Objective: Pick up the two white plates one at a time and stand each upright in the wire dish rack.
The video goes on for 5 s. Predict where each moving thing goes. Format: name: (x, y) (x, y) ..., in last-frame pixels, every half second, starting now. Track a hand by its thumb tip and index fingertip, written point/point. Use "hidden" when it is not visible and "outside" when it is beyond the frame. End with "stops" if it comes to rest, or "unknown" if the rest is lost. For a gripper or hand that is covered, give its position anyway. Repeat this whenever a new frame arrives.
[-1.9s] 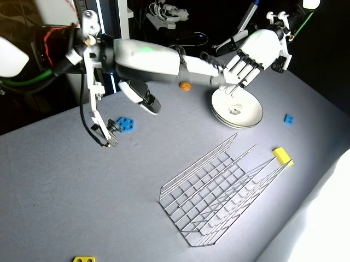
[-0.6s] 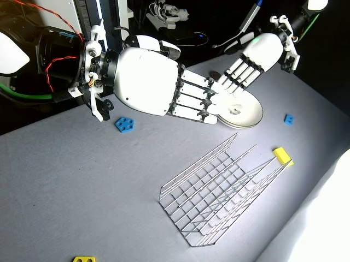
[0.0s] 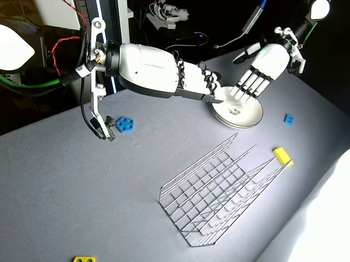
white plate: (237, 106) (237, 106) (237, 106) (237, 106) (232, 107) (230, 107) stops
left robot hand: (178, 74)/(224, 90) (182, 80)/(224, 90) (188, 87)/(238, 91) (193, 92)/(245, 95) (187, 99)/(242, 92) (194, 106)/(248, 92) (204, 113)/(256, 93) (209, 118)/(257, 98) (209, 121)/(249, 107) (213, 124)/(240, 115) (215, 117)/(240, 109)
right robot hand: (234, 62)/(231, 94) (239, 64)/(238, 97) (239, 65)/(238, 97) (239, 65)/(238, 97) (230, 69)/(227, 100) (226, 71)/(224, 101) (224, 72)/(222, 102) (223, 73)/(221, 103) (223, 74)/(222, 104) (223, 74)/(223, 104) (232, 66)/(235, 99)

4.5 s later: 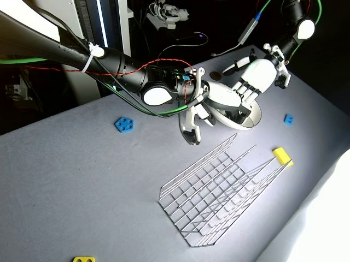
white plate: (229, 107) (229, 105) (229, 102) (231, 99) (240, 93) (245, 92) (253, 96) (255, 112) (257, 132) (244, 155) (240, 174)
left robot hand: (213, 124)/(240, 115) (215, 117)/(240, 109) (217, 110)/(240, 103) (220, 102)/(242, 97) (228, 92)/(251, 93) (235, 84)/(256, 91) (242, 82)/(264, 91) (246, 95)/(270, 105) (249, 111)/(274, 124) (240, 131)/(264, 145) (236, 148)/(260, 162)
right robot hand: (223, 74)/(223, 104) (232, 66)/(235, 99) (240, 59)/(247, 94) (248, 52)/(259, 89) (257, 46)/(270, 84) (266, 42)/(274, 85) (269, 41)/(275, 85) (253, 53)/(260, 91) (243, 62)/(249, 99) (239, 69)/(248, 103) (240, 70)/(247, 104)

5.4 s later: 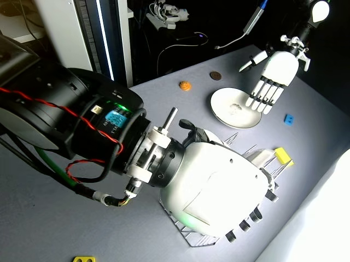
white plate: (237, 186) (232, 189) (230, 191) (228, 193) (227, 200) (226, 203) stops
white plate: (236, 108) (236, 108) (236, 108) (236, 108) (236, 108) (236, 108) (236, 108) (240, 107) (244, 106) stops
wire dish rack: (222, 192) (222, 192) (223, 193) (223, 194) (225, 197) (227, 200) stops
left robot hand: (234, 158)/(257, 174) (231, 162)/(253, 177) (229, 164)/(250, 179) (226, 165)/(248, 181) (233, 156)/(262, 189) (243, 144)/(295, 206) (233, 135)/(316, 198) (207, 130)/(291, 141) (194, 123)/(266, 96) (203, 114)/(260, 90) (211, 107)/(266, 87)

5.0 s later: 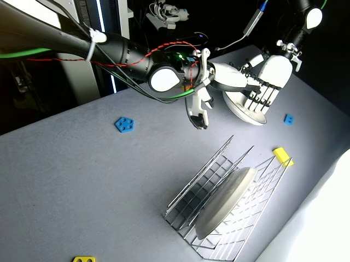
white plate: (244, 104) (244, 104) (244, 104) (244, 105) (244, 105) (239, 105) (230, 104) (225, 105) (221, 106) (227, 99) (236, 96)
left robot hand: (211, 107)/(266, 87) (220, 111)/(268, 96) (224, 115)/(270, 100) (227, 116)/(263, 108) (228, 117)/(256, 113) (222, 114)/(247, 111) (214, 109)/(239, 108) (213, 104)/(235, 105) (211, 99)/(232, 103) (216, 86)/(237, 95) (223, 80)/(246, 92)
right robot hand: (237, 73)/(246, 106) (237, 73)/(246, 106) (237, 73)/(246, 106) (237, 73)/(246, 106) (238, 73)/(246, 106) (239, 74)/(248, 108) (241, 74)/(251, 110) (243, 71)/(252, 109) (244, 69)/(252, 107) (247, 68)/(254, 108) (248, 69)/(254, 109)

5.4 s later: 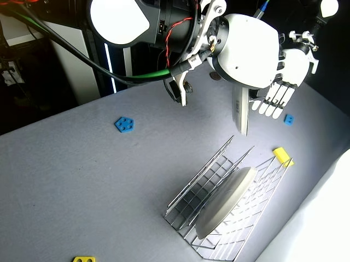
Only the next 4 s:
white plate: (241, 99) (241, 109) (241, 122) (235, 136) (233, 141) (233, 143) (235, 147) (234, 151) (233, 152)
left robot hand: (227, 82)/(252, 94) (230, 92)/(254, 103) (231, 104)/(255, 115) (228, 116)/(251, 129) (226, 120)/(249, 133) (226, 121)/(249, 135) (231, 121)/(262, 140) (235, 117)/(284, 141) (244, 108)/(305, 143)
right robot hand: (246, 70)/(254, 109) (245, 71)/(254, 108) (244, 72)/(254, 108) (243, 72)/(253, 108) (243, 73)/(253, 108) (243, 73)/(253, 108) (242, 73)/(253, 108) (242, 73)/(252, 108) (239, 68)/(249, 102)

